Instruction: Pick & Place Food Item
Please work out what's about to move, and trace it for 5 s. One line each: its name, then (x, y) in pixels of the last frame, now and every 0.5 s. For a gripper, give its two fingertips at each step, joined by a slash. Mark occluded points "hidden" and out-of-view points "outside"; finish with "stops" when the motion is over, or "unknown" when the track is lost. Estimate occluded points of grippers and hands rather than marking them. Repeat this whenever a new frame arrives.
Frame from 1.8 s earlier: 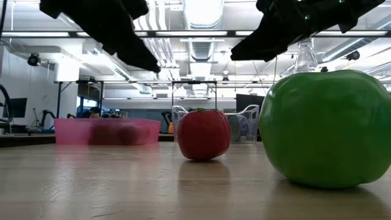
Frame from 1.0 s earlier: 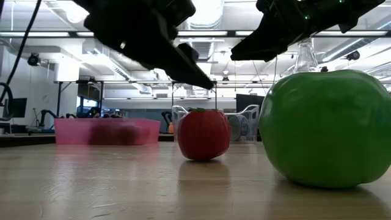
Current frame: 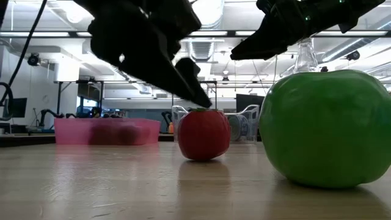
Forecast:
red tomato: (204, 135) (204, 135) (204, 135) (205, 134) (201, 128) (175, 100) (141, 80) (120, 90) (104, 101) (92, 114) (80, 127)
robot's left gripper: (208, 106)/(188, 97) (209, 111)/(195, 103) (211, 126)/(203, 125) (213, 133)/(208, 134) (213, 131)/(205, 135) (183, 100)/(178, 99) (140, 85)/(148, 78) (115, 92)/(131, 88) (91, 98)/(113, 95) (72, 100)/(99, 99) (74, 96)/(102, 97)

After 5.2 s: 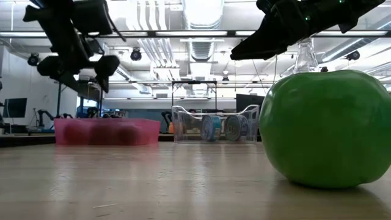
green apple: (327, 129) (327, 129) (327, 129) (327, 129) (326, 129) (324, 129) (322, 129) (319, 129) (297, 129) (261, 128) (235, 128)
robot's left gripper: (81, 91)/(108, 91) (100, 75)/(120, 72) (114, 64)/(128, 59) stops
robot's right gripper: (232, 53)/(231, 57) (232, 53)/(231, 57) (232, 52)/(231, 57) (313, 46)/(287, 64) (350, 87)/(308, 102) outside/(360, 113) outside/(355, 92) outside/(372, 95) outside/(349, 92) (317, 75)/(260, 97) (288, 96)/(240, 114)

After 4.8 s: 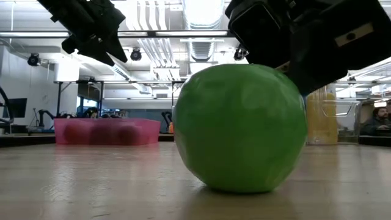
green apple: (240, 128) (227, 128) (221, 128) stops
robot's left gripper: (115, 64)/(127, 60) (115, 64)/(126, 60) (115, 64)/(126, 60) (114, 64)/(126, 61) (114, 64)/(126, 61) (114, 64)/(126, 61) (122, 62)/(130, 58) (143, 44)/(140, 37) (179, 36)/(171, 20) (192, 61)/(178, 43) (211, 42)/(197, 15)
robot's right gripper: (286, 95)/(239, 113) (271, 98)/(222, 113) (243, 86)/(203, 98) (283, 97)/(236, 109) (257, 80)/(212, 88) (245, 71)/(202, 77) (243, 58)/(213, 64) (244, 47)/(231, 50) (261, 37)/(248, 42) (260, 31)/(247, 38) (262, 34)/(249, 42)

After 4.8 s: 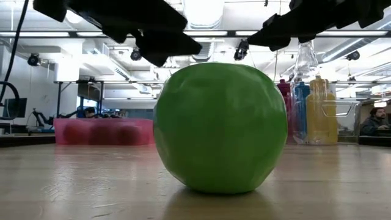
green apple: (221, 128) (221, 128) (221, 128) (221, 128) (220, 128) (219, 128) (227, 125) (216, 94) (179, 59) (151, 65) (141, 90)
robot's left gripper: (199, 49)/(183, 26) (224, 63)/(212, 40) (231, 74)/(217, 48) (226, 75)/(211, 53) (223, 74)/(213, 62) (219, 75)/(214, 69) (216, 73)/(216, 73) (216, 37)/(216, 37) (178, 31)/(178, 31) (147, 44)/(147, 44) (144, 78)/(144, 78)

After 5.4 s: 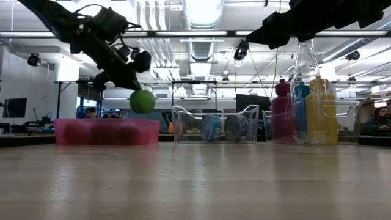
green apple: (142, 101) (144, 114) (145, 116) (144, 131) stops
robot's left gripper: (141, 89)/(141, 89) (143, 101)/(143, 101) (143, 103)/(144, 103) (141, 104)/(146, 102) (154, 76)/(157, 73) (164, 49)/(164, 48) (164, 36)/(164, 36) stops
robot's right gripper: (260, 31)/(248, 39) (260, 31)/(247, 38) (260, 31)/(247, 38) (260, 31)/(248, 38) (266, 36)/(252, 42) (310, 36)/(287, 45) outside/(378, 45) outside/(386, 102) outside/(370, 105) outside/(373, 117) outside/(349, 119)

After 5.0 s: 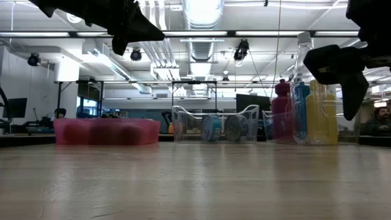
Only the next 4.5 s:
Wild Planet tuna can: hidden hidden hidden (367, 145) (333, 144) (285, 142) (269, 141) stops
robot's right gripper: outside/(349, 119) (313, 117)/(287, 110) (305, 116)/(280, 109) (340, 121)/(302, 114) (301, 129)/(272, 116) (253, 127)/(236, 115) (248, 109)/(234, 100) (274, 118)/(258, 111) (279, 125)/(263, 118) (273, 115)/(262, 112)

